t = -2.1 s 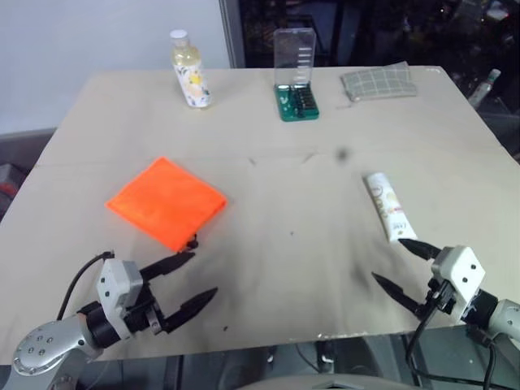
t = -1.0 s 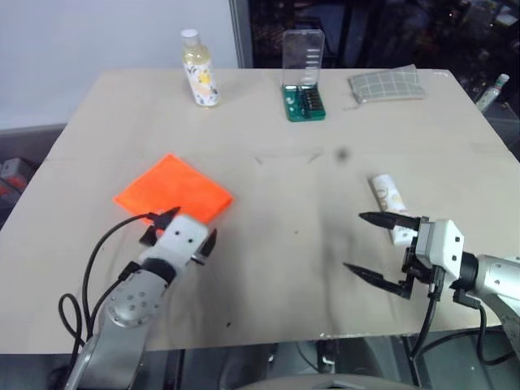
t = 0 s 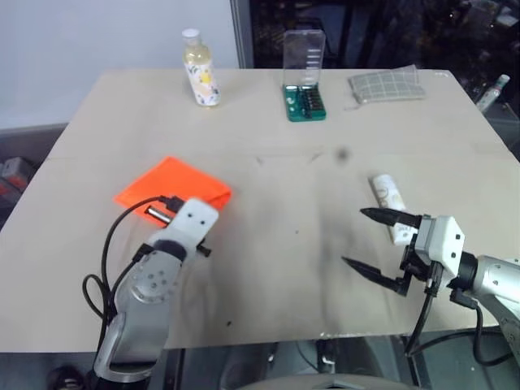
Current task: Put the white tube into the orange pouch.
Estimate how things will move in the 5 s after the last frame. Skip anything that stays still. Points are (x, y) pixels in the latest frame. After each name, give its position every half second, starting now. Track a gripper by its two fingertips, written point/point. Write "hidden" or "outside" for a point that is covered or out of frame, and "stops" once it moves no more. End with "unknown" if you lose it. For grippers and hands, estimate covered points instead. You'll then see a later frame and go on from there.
orange drawstring pouch: (173, 201) (182, 193) (190, 194) (188, 197) (198, 204) (198, 224) (199, 225) (201, 225) (202, 225) (209, 215) (217, 204)
white tube: (394, 209) (392, 208) (386, 206) (298, 213) (254, 211) (237, 208) (248, 209) (247, 203) (247, 197) (266, 188) (290, 183)
left gripper: (188, 206)/(199, 214) (206, 174)/(205, 179) (215, 179)/(214, 183) (214, 184)/(213, 188) (231, 195)/(229, 199) (252, 214)/(252, 217) (251, 205)/(250, 207) (251, 199)/(251, 202) (252, 193)/(251, 197) (259, 187)/(258, 190) (260, 177)/(260, 180)
right gripper: (360, 210)/(341, 257) (381, 198)/(353, 222) (388, 214)/(379, 218) (318, 217)/(305, 228) (275, 213)/(269, 223) (258, 197)/(253, 211) (284, 191)/(271, 224) (282, 188)/(275, 211) (280, 185)/(278, 199) (298, 179)/(300, 188) (323, 182)/(323, 191)

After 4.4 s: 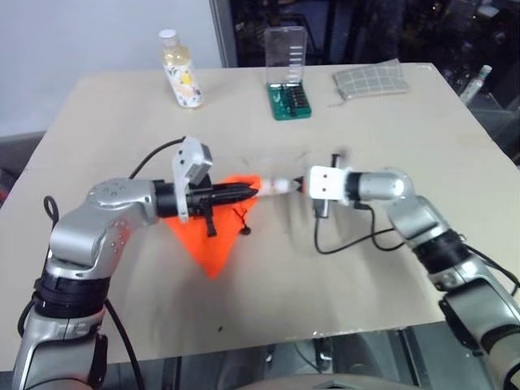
orange drawstring pouch: (208, 217) (215, 206) (223, 196) (232, 199) (243, 203) (253, 208) (253, 203) (259, 202) (270, 200) (269, 195) (268, 185)
white tube: (261, 189) (285, 184) (309, 179) (306, 189) (300, 202) (328, 212) (315, 214) (309, 200) (295, 196) (270, 188) (277, 183)
left gripper: (258, 189)/(258, 193) (260, 179)/(260, 182) (261, 168)/(262, 171) (271, 176)/(271, 179) (281, 185)/(282, 188) (273, 188)/(273, 192) (286, 178)/(285, 181) (285, 179)/(284, 182) (301, 191)/(301, 193) (307, 189)/(307, 193) (294, 158)/(293, 162)
right gripper: (293, 179)/(296, 188) (318, 182)/(318, 190) (343, 184)/(340, 193) (341, 195)/(337, 204) (334, 208)/(329, 216) (362, 223)/(356, 230) (350, 224)/(344, 232) (344, 207)/(338, 216) (327, 197)/(322, 206) (297, 185)/(294, 192) (327, 166)/(314, 180)

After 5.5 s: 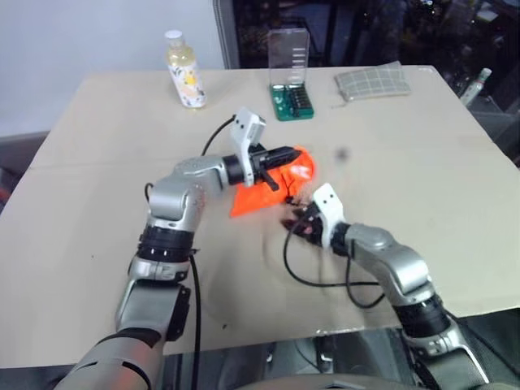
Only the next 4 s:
orange drawstring pouch: (271, 180) (270, 180) (268, 180) (272, 179) (275, 187) (279, 188) (280, 188) (281, 188) (288, 192)
left gripper: (301, 150)/(300, 154) (299, 149)/(298, 153) (299, 149)/(298, 152) (306, 149)/(306, 152) (312, 161)/(323, 182) (340, 179)/(343, 199) (353, 182)/(353, 186) (334, 179)/(335, 183) (319, 179)/(326, 193)
right gripper: (292, 210)/(281, 222) (311, 206)/(300, 219) (289, 200)/(284, 205) (307, 187)/(304, 191) (341, 183)/(340, 187) (350, 180)/(350, 184) (352, 180)/(352, 184) (448, 90)/(448, 95) (419, 149)/(406, 155)

